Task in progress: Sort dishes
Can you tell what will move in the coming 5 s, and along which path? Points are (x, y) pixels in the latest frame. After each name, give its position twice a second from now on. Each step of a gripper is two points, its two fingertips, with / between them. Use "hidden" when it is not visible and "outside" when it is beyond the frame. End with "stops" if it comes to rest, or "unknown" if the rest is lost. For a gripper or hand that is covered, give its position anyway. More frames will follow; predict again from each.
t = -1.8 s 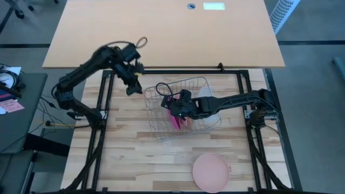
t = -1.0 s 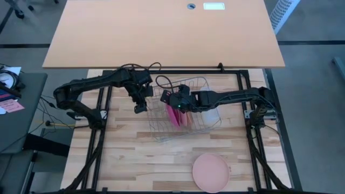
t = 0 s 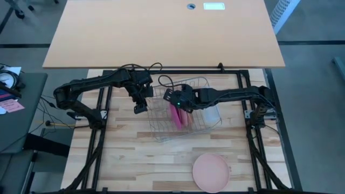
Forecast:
robot's left gripper: (145, 107)/(146, 111) (145, 107)/(145, 111) (145, 107)/(145, 111) (144, 107)/(144, 112) (141, 106)/(141, 110) (140, 106)/(141, 110) (139, 102)/(140, 106) (144, 85)/(145, 90) (138, 99)/(141, 102) (138, 100)/(141, 106) (136, 102)/(137, 108)
robot's right gripper: (172, 99)/(172, 99) (172, 98)/(172, 98) (170, 99)/(171, 99) (166, 98)/(170, 100) (165, 97)/(170, 99) (166, 94)/(172, 96) (176, 92)/(180, 93) (212, 106)/(212, 103) (233, 131)/(235, 124) (223, 156)/(226, 151) (219, 167)/(223, 162)

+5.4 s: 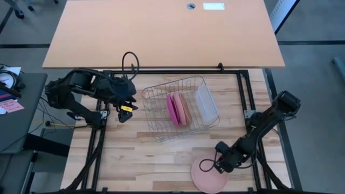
light pink plate: (210, 174) (210, 175) (210, 175) (209, 172) (204, 163) (202, 156) (198, 138) (194, 99) (202, 40) (199, 44) (196, 47)
robot's left gripper: (136, 102)/(138, 108) (136, 100)/(138, 106) (136, 99)/(139, 105) (136, 98)/(139, 104) (136, 98)/(139, 104) (136, 97)/(139, 103) (141, 94)/(143, 99) (153, 75)/(157, 79) (156, 49)/(165, 57) (163, 47)/(176, 54) (164, 44)/(175, 50)
robot's right gripper: (220, 165)/(222, 163) (222, 164)/(223, 163) (221, 163)/(223, 161) (224, 159)/(224, 158) (217, 150)/(217, 150) (215, 145)/(215, 145) (214, 141)/(214, 141) (201, 96)/(201, 96) (213, 50)/(213, 50) (211, 52)/(211, 52) (210, 55)/(210, 55)

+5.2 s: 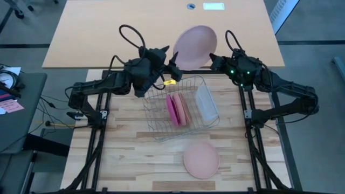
light pink plate: (195, 48) (194, 50) (193, 53) (184, 55) (161, 63) (131, 72) (110, 65) (123, 73) (137, 81) (147, 77) (156, 62)
robot's left gripper: (169, 46)/(177, 51) (172, 46)/(174, 47) (172, 48)/(172, 48) (160, 46)/(160, 46) (148, 43)/(148, 43) (156, 61)/(156, 61) (148, 47)/(148, 47) (171, 62)/(171, 62) (172, 69)/(172, 69) (172, 60)/(172, 60) (182, 48)/(182, 48)
robot's right gripper: (210, 55)/(210, 55) (210, 56)/(210, 56) (209, 59)/(209, 59) (216, 60)/(220, 58) (235, 64)/(234, 60) (227, 68)/(227, 64) (216, 71)/(218, 67) (214, 71)/(216, 67) (214, 74)/(216, 69) (213, 72)/(216, 70) (204, 76)/(207, 77)

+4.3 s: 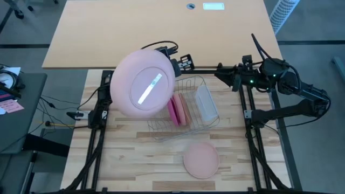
light pink plate: (142, 84) (152, 69) (161, 54) (165, 47) (165, 40) (165, 38) (168, 47) (167, 65) (163, 89) (169, 96) (182, 86)
robot's left gripper: (172, 69)/(172, 69) (182, 47)/(182, 47) (178, 49)/(178, 49) (153, 43)/(153, 43) (143, 28)/(143, 28) (146, 33)/(146, 33) (148, 38)/(148, 38) (150, 55)/(150, 55) (151, 90)/(151, 90) (165, 95)/(165, 95) (171, 77)/(171, 77)
robot's right gripper: (214, 73)/(216, 70) (211, 71)/(214, 72) (198, 80)/(202, 81) (206, 71)/(210, 72) (212, 67)/(217, 67) (213, 62)/(220, 59) (213, 66)/(220, 63) (214, 70)/(220, 68) (214, 72)/(220, 70) (212, 79)/(217, 77) (212, 80)/(218, 78)

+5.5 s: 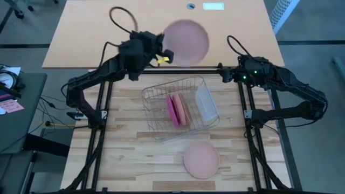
light pink plate: (185, 43) (176, 10) (176, 13) (176, 18) (175, 24) (179, 28) (186, 39) (184, 52) (181, 68) (181, 73) (183, 77)
robot's left gripper: (163, 33)/(163, 33) (147, 5)/(147, 5) (150, 6)/(150, 6) (162, 12)/(162, 12) (162, 15)/(162, 15) (159, 33)/(159, 33) (165, 43)/(165, 43) (162, 54)/(162, 54) (160, 66)/(160, 66) (160, 68)/(160, 68) (164, 71)/(166, 71)
robot's right gripper: (217, 70)/(223, 70) (217, 69)/(223, 68) (214, 58)/(219, 57) (215, 58)/(220, 57) (214, 58)/(219, 57) (220, 43)/(223, 41) (231, 40)/(233, 38) (223, 54)/(226, 53) (203, 73)/(207, 71) (195, 77)/(198, 76) (199, 76)/(199, 76)

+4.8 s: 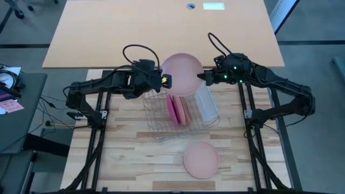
light pink plate: (182, 74) (183, 81) (180, 81) (169, 68) (164, 58) (162, 51) (162, 52) (162, 52) (155, 49) (147, 49) (153, 49)
robot's left gripper: (162, 69)/(162, 69) (165, 71)/(169, 71) (156, 39)/(159, 42) (149, 41)/(153, 45) (141, 43)/(146, 45) (143, 47)/(150, 49) (145, 46)/(150, 47) (146, 45)/(146, 45) (133, 33)/(133, 33) (132, 29)/(132, 29) (145, 33)/(145, 33)
robot's right gripper: (197, 76)/(197, 76) (201, 76)/(201, 76) (193, 85)/(193, 85) (178, 71)/(178, 71) (171, 68)/(171, 68) (172, 60)/(172, 60) (171, 62)/(171, 62) (172, 64)/(172, 65) (193, 53)/(192, 51) (205, 51)/(204, 44) (179, 41)/(186, 28)

